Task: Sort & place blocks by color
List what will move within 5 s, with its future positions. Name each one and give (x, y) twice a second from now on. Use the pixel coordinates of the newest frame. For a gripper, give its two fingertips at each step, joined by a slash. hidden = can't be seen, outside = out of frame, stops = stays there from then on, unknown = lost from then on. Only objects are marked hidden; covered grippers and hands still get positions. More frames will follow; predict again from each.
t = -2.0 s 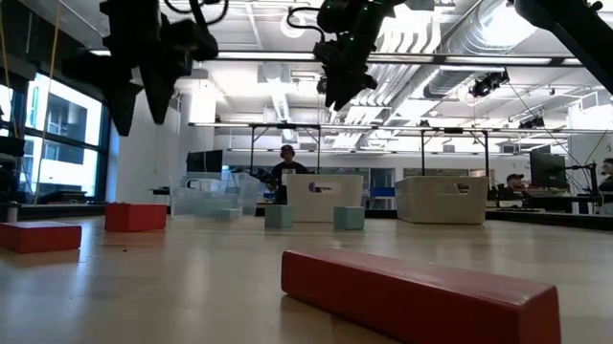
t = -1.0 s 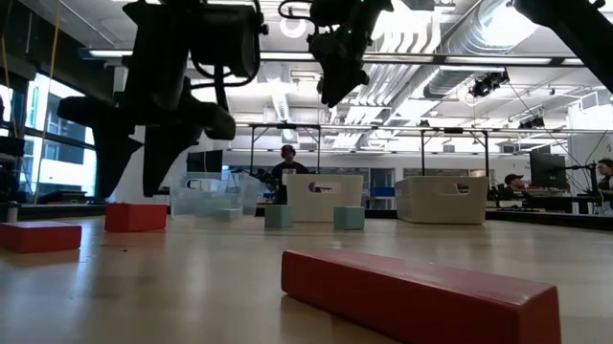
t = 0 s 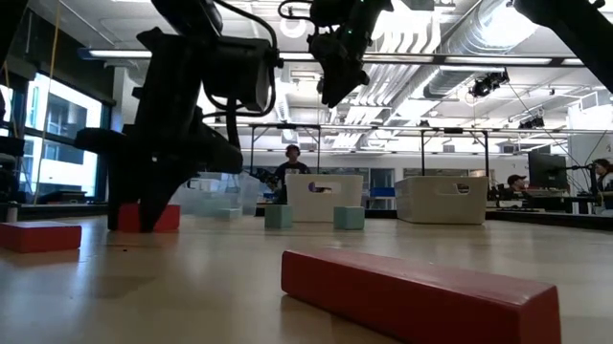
short red block: (148, 217) (170, 189) (194, 148) (216, 112) (226, 92) (240, 67) (257, 48) (264, 46) (267, 50) (319, 82) (370, 118)
robot's left gripper: (139, 234)/(148, 236) (160, 212)/(163, 212) (193, 159)/(196, 158) (215, 120)/(215, 119) (216, 104)/(215, 102) (234, 82)/(232, 80) (250, 62)/(249, 60) (258, 57)/(258, 55) (259, 62)/(257, 57) (259, 70)/(258, 63) (258, 75)/(258, 68)
robot's right gripper: (324, 104)/(330, 108) (322, 100)/(325, 105) (315, 88)/(317, 96) (304, 70)/(305, 81) (271, 37)/(273, 53) (263, 18)/(263, 42) (260, 23)/(264, 46) (263, 33)/(266, 45) (266, 39)/(269, 49) (315, 82)/(316, 86) (366, 113)/(367, 113)

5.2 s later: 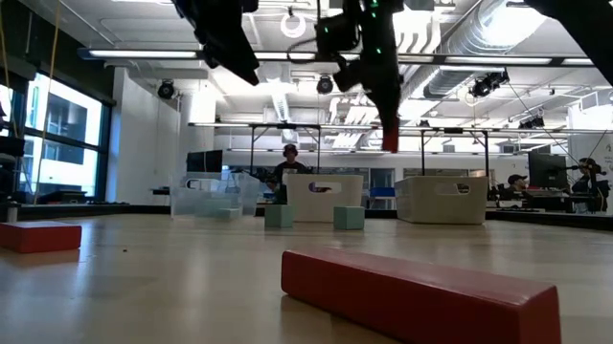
short red block: (391, 133) (411, 152) (423, 172) (431, 187) (438, 194) hidden hidden hidden hidden hidden hidden
robot's left gripper: (257, 77)/(258, 69) (256, 81)/(258, 74) (255, 82)/(258, 75) (255, 82)/(258, 75) (255, 82)/(258, 75) (251, 85)/(257, 79) (248, 91)/(258, 84) (256, 120)/(270, 111) (274, 152)/(289, 146) (275, 181)/(291, 176) (276, 204)/(293, 201)
robot's right gripper: (387, 132)/(388, 132) (408, 152)/(411, 151) (416, 174)/(422, 174) (417, 191)/(425, 190) (425, 200)/(434, 200) (421, 194)/(435, 194) (410, 160)/(422, 161) (393, 129)/(404, 131) stops

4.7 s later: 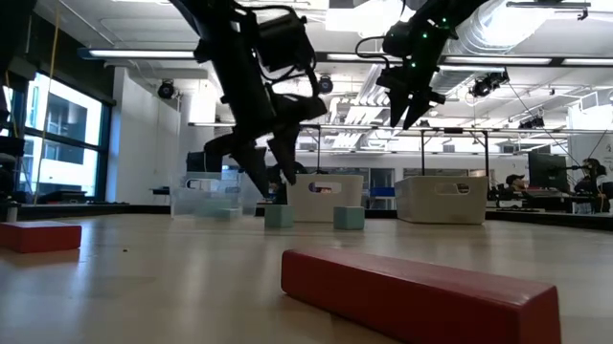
teal cube: (279, 216) (279, 216) (279, 216) (280, 215) (281, 174) (248, 153) (220, 151) (208, 169) (210, 178) (207, 184) (205, 192)
robot's left gripper: (278, 189)/(294, 184) (278, 208)/(295, 205) (277, 219)/(293, 218) (290, 216)/(291, 216) (290, 173)/(290, 173) (256, 127)/(257, 127) (221, 154)/(221, 154) (211, 169)/(211, 169) (217, 175)/(217, 175) (214, 181)/(217, 182) (211, 179)/(218, 179)
robot's right gripper: (392, 129)/(403, 131) (392, 129)/(403, 131) (392, 129)/(403, 131) (392, 129)/(404, 131) (391, 129)/(404, 131) (377, 123)/(391, 127) (364, 114)/(379, 119) (349, 97)/(367, 107) (345, 69)/(366, 84) (352, 44)/(375, 65) (338, 6)/(358, 36)

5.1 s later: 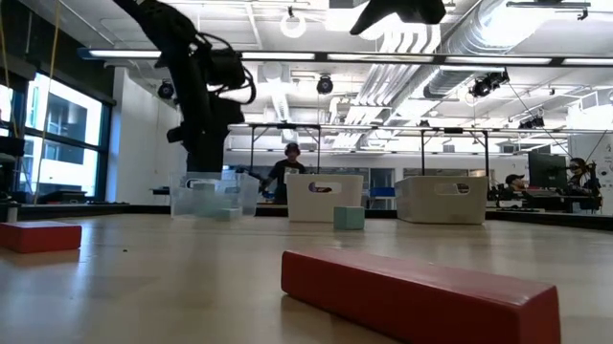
long red block: (420, 300) (420, 300) (420, 300) (420, 300) (420, 300) (420, 300) (420, 300) (434, 299) (453, 293) (463, 290) (464, 284)
robot's left gripper: (212, 172)/(219, 171) (215, 109)/(223, 105) (185, 85)/(192, 78) (176, 98)/(183, 93) (171, 107)/(178, 103) stops
robot's right gripper: outside/(355, 30) outside outside/(363, 7) (368, 10)/(408, 80) (356, 102)/(413, 166) (340, 194)/(411, 248) (365, 248)/(432, 284) (390, 285)/(450, 304) (387, 262)/(429, 275) (408, 279)/(444, 286) (415, 284)/(447, 289)

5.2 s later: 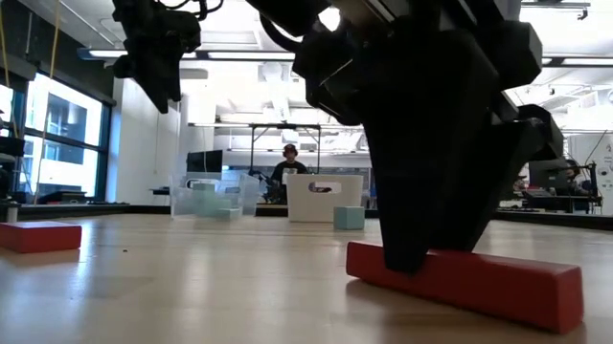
long red block: (465, 282) (456, 277) (375, 171) (352, 118) (334, 99) (352, 94) (385, 102) (419, 130) (433, 164) (438, 187) hidden
robot's right gripper: (419, 283)/(440, 286) (417, 271)/(431, 273) (354, 165)/(365, 169) (344, 118)/(350, 119) (327, 99)/(332, 99) (344, 94)/(349, 94) (374, 99)/(378, 99) (416, 130)/(420, 129) (426, 168)/(430, 167) (432, 194)/(437, 194) (429, 201)/(434, 200)

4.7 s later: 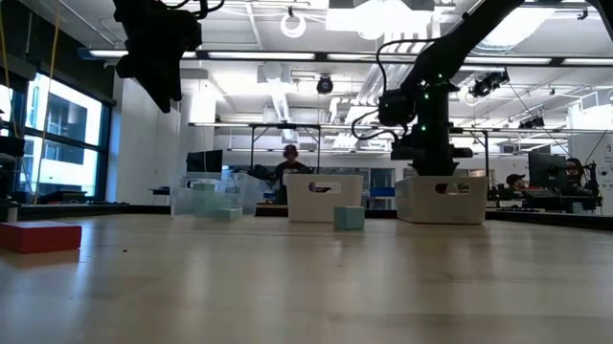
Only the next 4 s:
robot's left gripper: (172, 107)/(179, 103) (172, 107)/(179, 103) (172, 107)/(179, 103) (169, 106)/(181, 95) (141, 83)/(156, 63) (84, 76)/(100, 49) (27, 110)/(49, 76) outside outside
robot's right gripper: (431, 200)/(436, 199) (429, 201)/(435, 200) (431, 199)/(445, 198) (418, 152)/(431, 154) (407, 127)/(419, 132) (397, 120)/(408, 126) (398, 121)/(409, 126) (397, 123)/(408, 128) (396, 134)/(407, 137)

